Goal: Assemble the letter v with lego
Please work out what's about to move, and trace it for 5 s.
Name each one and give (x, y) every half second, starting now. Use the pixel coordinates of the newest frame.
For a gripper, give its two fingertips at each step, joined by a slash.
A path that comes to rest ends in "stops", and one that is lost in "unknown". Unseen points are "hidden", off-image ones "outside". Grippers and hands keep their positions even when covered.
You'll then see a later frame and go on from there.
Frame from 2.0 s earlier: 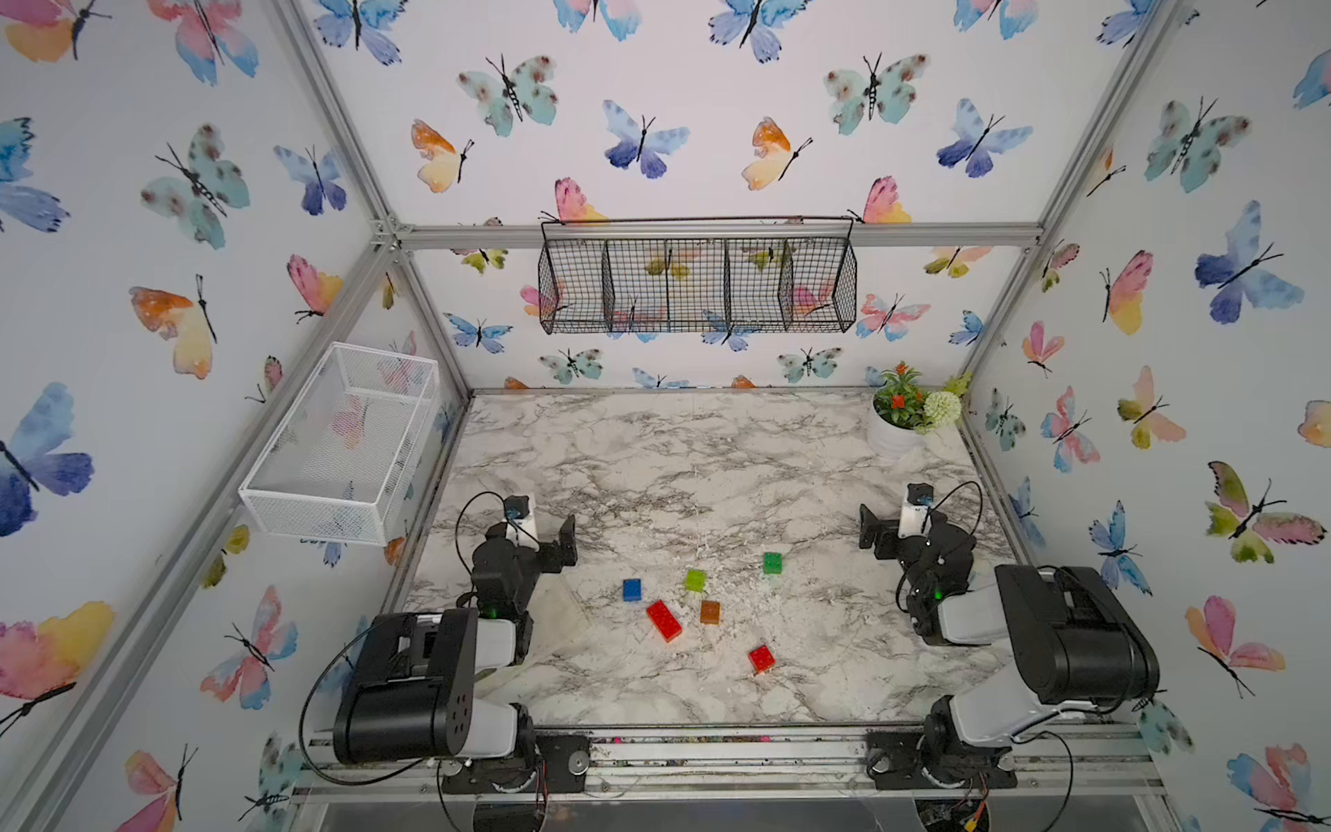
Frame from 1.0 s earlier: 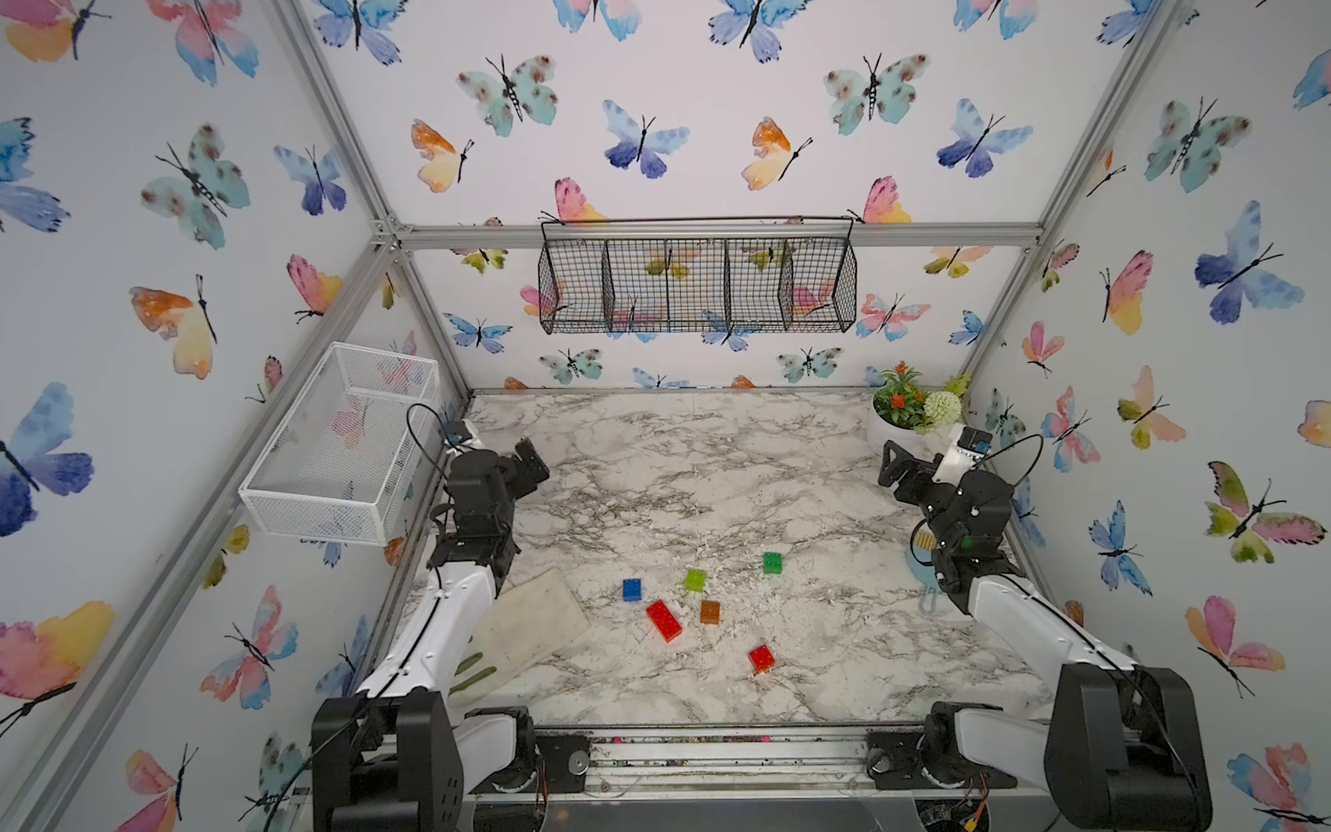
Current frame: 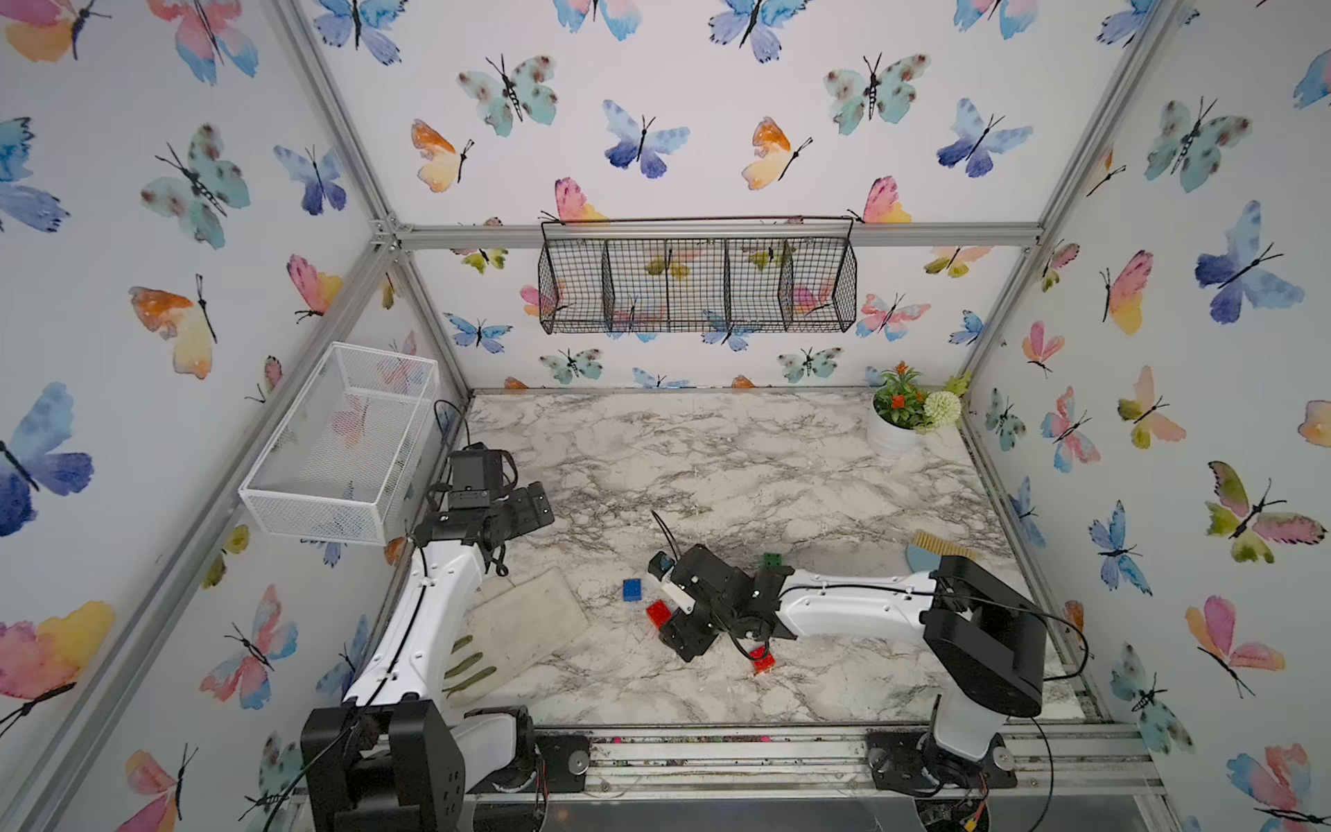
long red lego brick: (663, 620) (663, 620) (663, 620) (663, 604) (681, 568) (687, 569) (692, 572) stops
robot's right gripper: (661, 637)/(689, 605) (649, 636)/(674, 605) (662, 631)/(673, 615) (669, 597)/(675, 579) (688, 575)/(691, 558) (693, 576)/(697, 560) (696, 581)/(699, 565) stops

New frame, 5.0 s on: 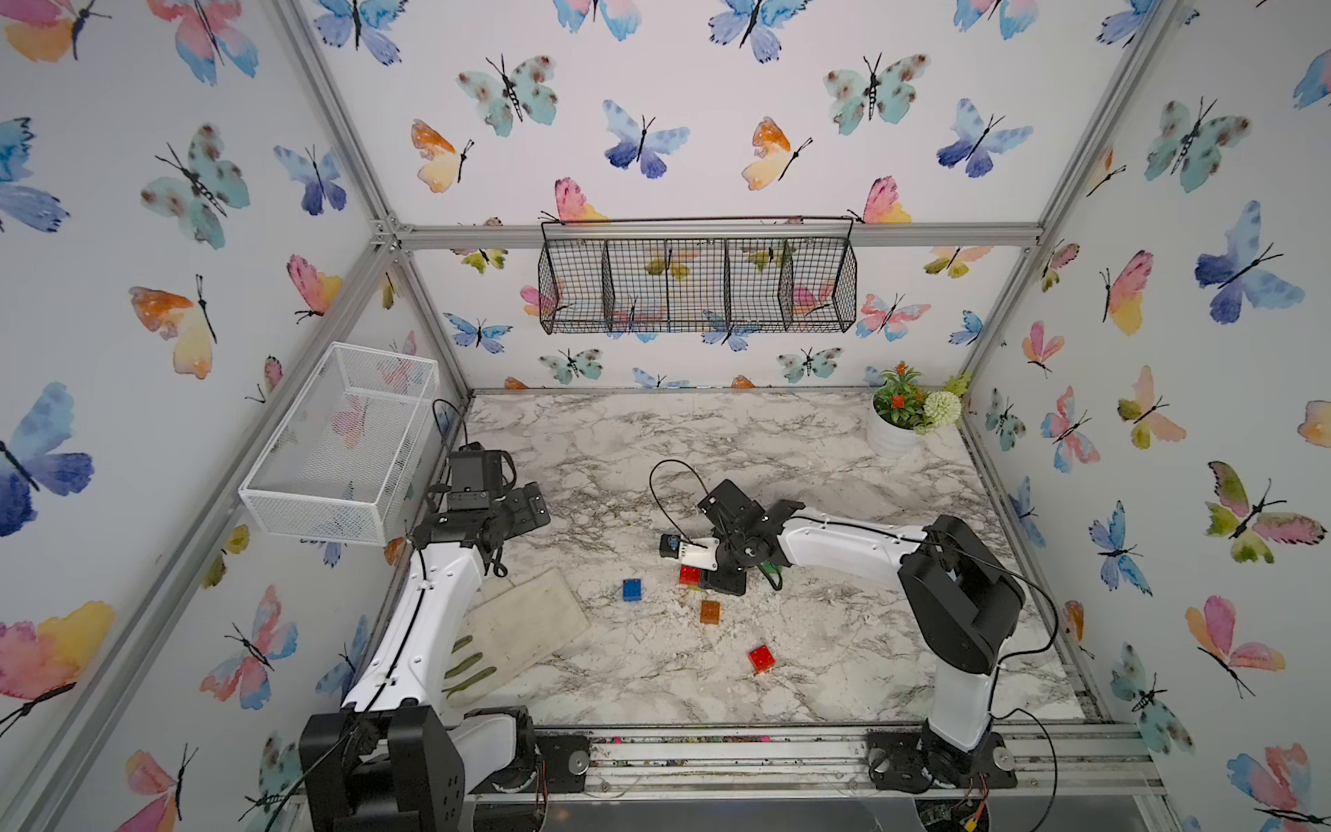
robot's left gripper: (478, 523)/(534, 504) (478, 523)/(534, 504) (478, 523)/(533, 504) (478, 523)/(533, 504) (478, 523)/(533, 504) (478, 523)/(534, 504) (538, 518)/(582, 497) (561, 539)/(599, 517) (606, 550)/(644, 535) (655, 564)/(689, 555) (664, 570)/(695, 561)
robot's right gripper: (704, 583)/(706, 566) (704, 582)/(707, 566) (705, 582)/(709, 566) (710, 581)/(714, 565) (711, 583)/(715, 567) (711, 585)/(716, 570) (708, 581)/(713, 566) (705, 590)/(717, 548) (706, 553)/(746, 518) (713, 577)/(746, 577) (712, 577)/(732, 582)

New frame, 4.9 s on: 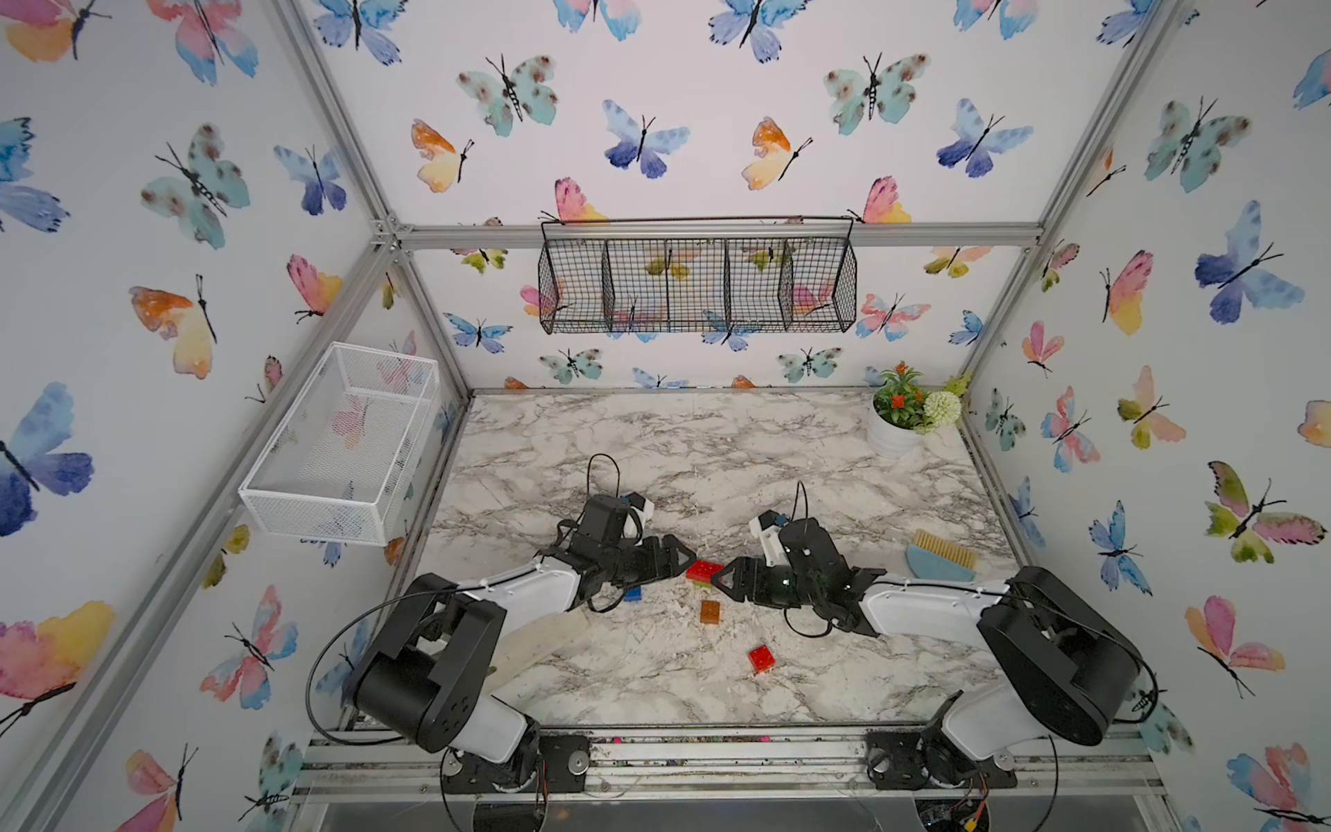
robot's right gripper: (713, 578)/(737, 583) (706, 569)/(719, 572) (706, 564)/(725, 566) (744, 552)/(771, 553) (753, 556)/(782, 555) (759, 556)/(787, 555) (755, 557)/(779, 556) (758, 554)/(774, 554) (725, 540)/(741, 541) (710, 557)/(727, 556) (709, 557)/(725, 557)

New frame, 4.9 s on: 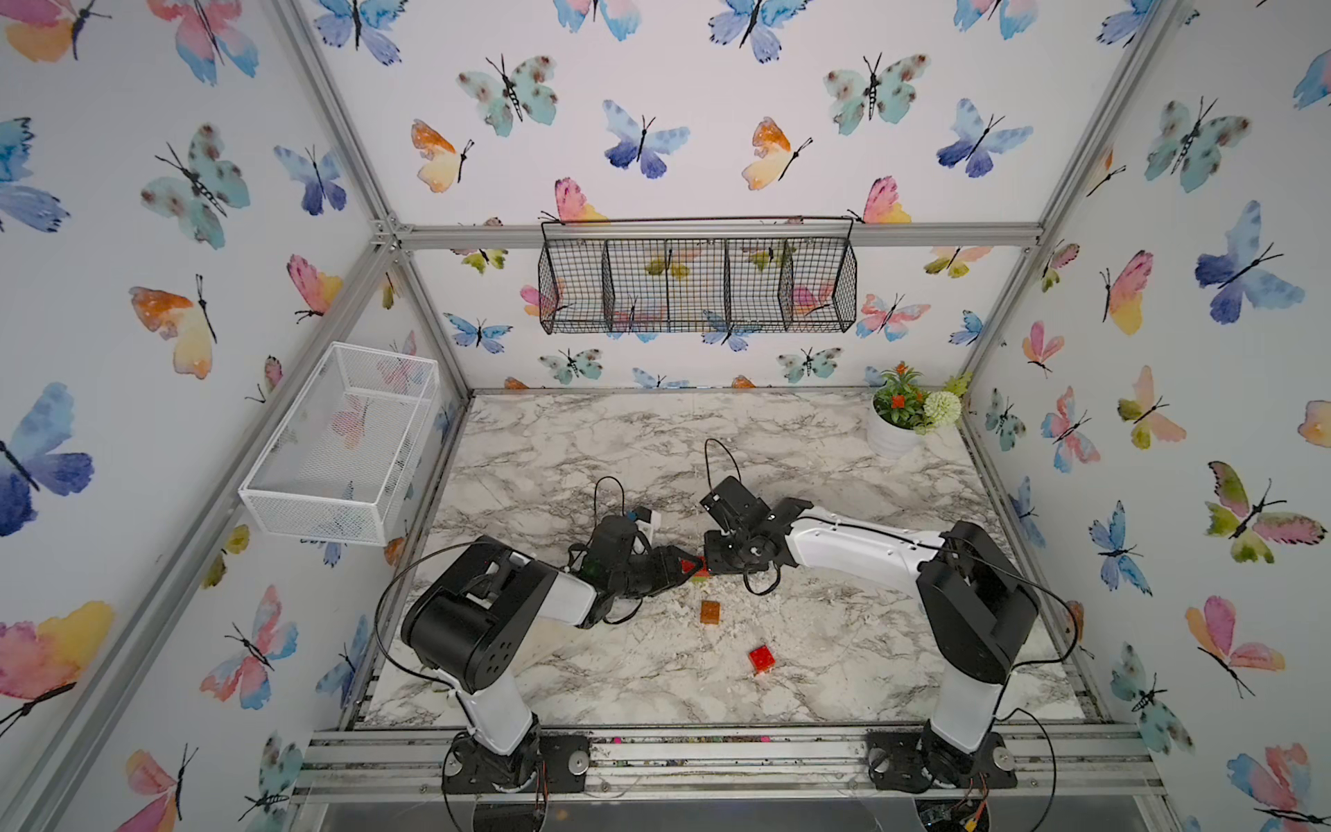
robot's right gripper: (708, 558)/(725, 558) (708, 558)/(724, 557) (736, 543)/(752, 543) (752, 571)/(770, 571) (753, 570)/(769, 569) (752, 567)/(767, 567) (722, 548)/(737, 548) (716, 555)/(731, 556) stops

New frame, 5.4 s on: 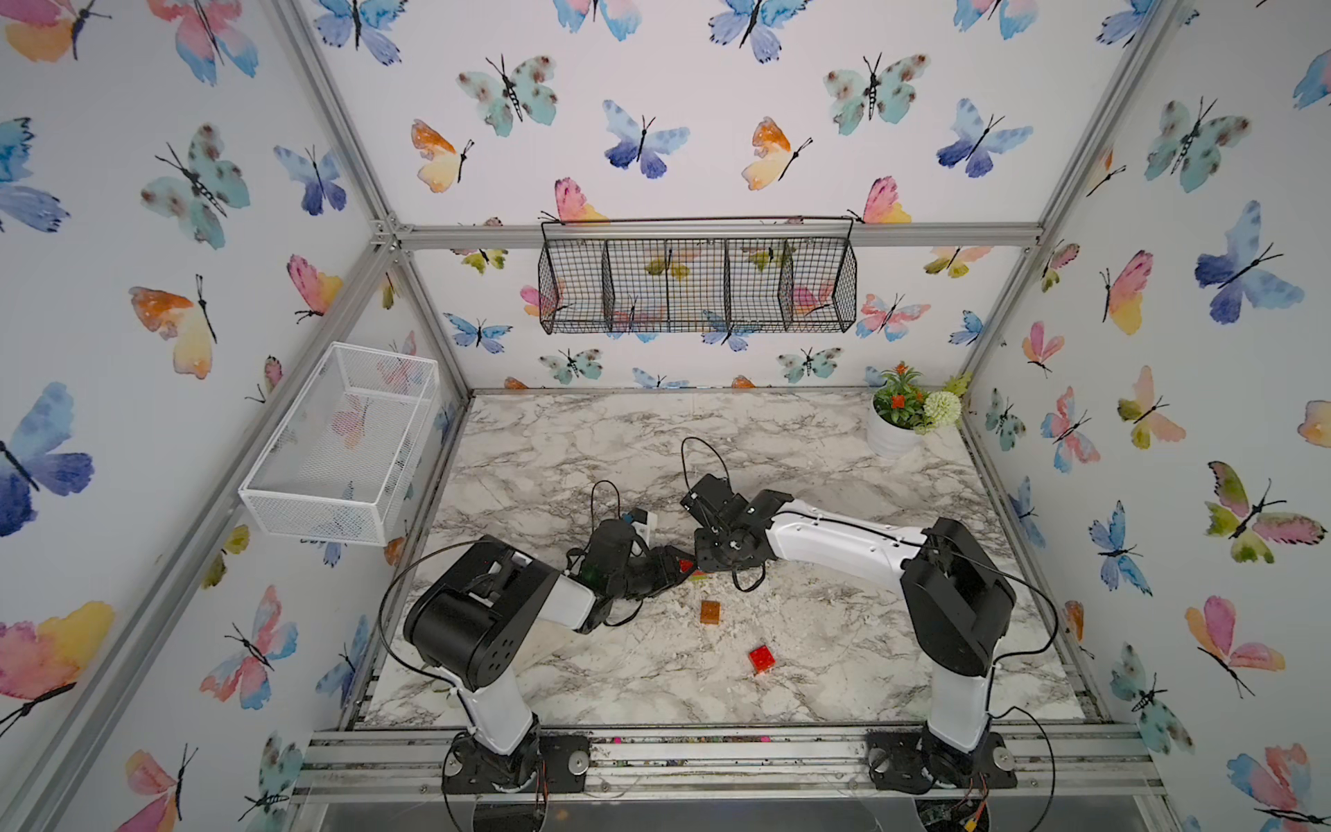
robot's left gripper: (682, 572)/(696, 565) (683, 572)/(696, 565) (683, 573)/(696, 565) (682, 573)/(696, 565) (683, 573)/(696, 565) (684, 572)/(697, 565) (684, 572)/(697, 564) (685, 571)/(698, 564) (685, 571)/(698, 564) (682, 572)/(699, 562) (653, 588)/(677, 574)

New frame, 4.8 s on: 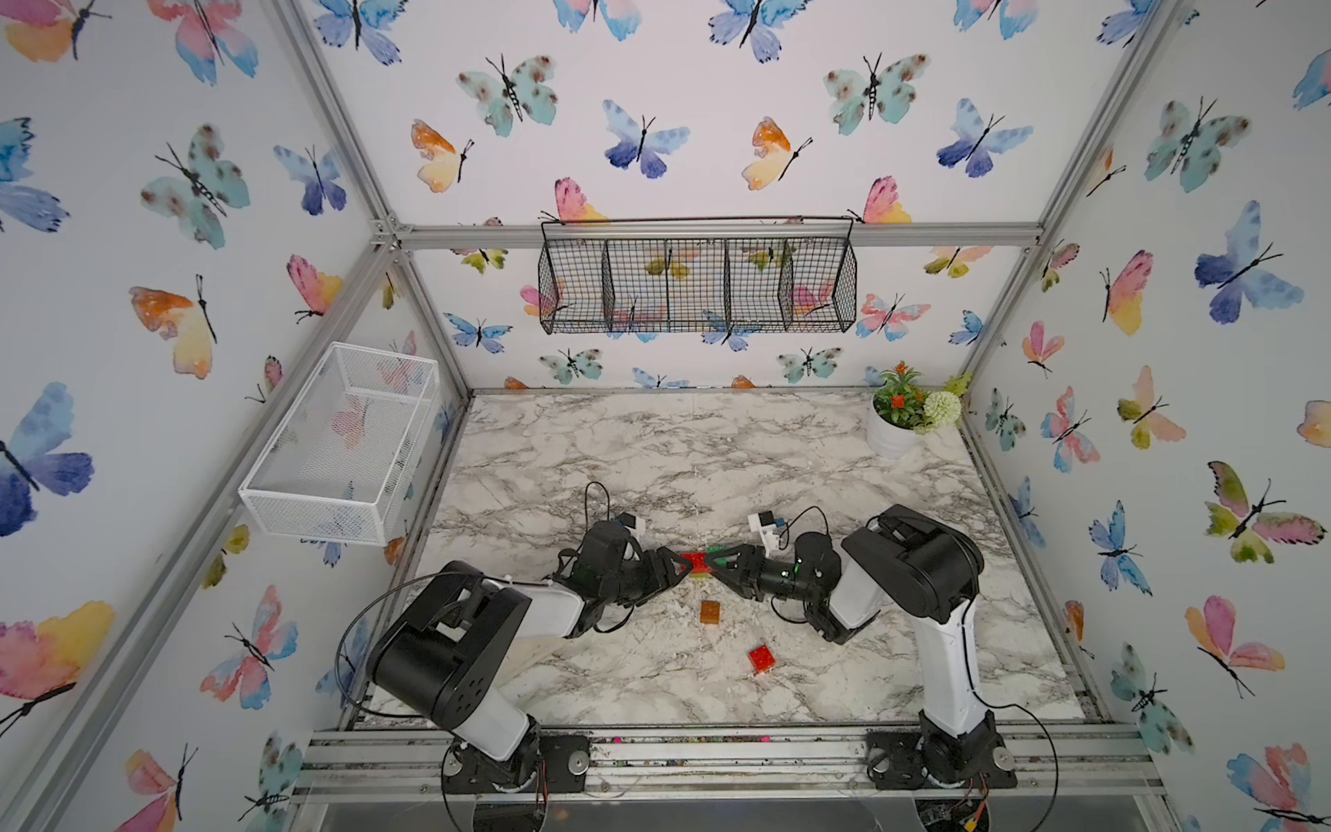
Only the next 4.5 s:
robot's left gripper: (667, 579)/(690, 566) (664, 613)/(692, 603) (738, 647)/(773, 637) (747, 647)/(781, 639) (748, 667)/(781, 662) (744, 664)/(764, 662) (721, 654)/(755, 653) (724, 649)/(741, 649) (675, 586)/(692, 582) (676, 565)/(693, 563)

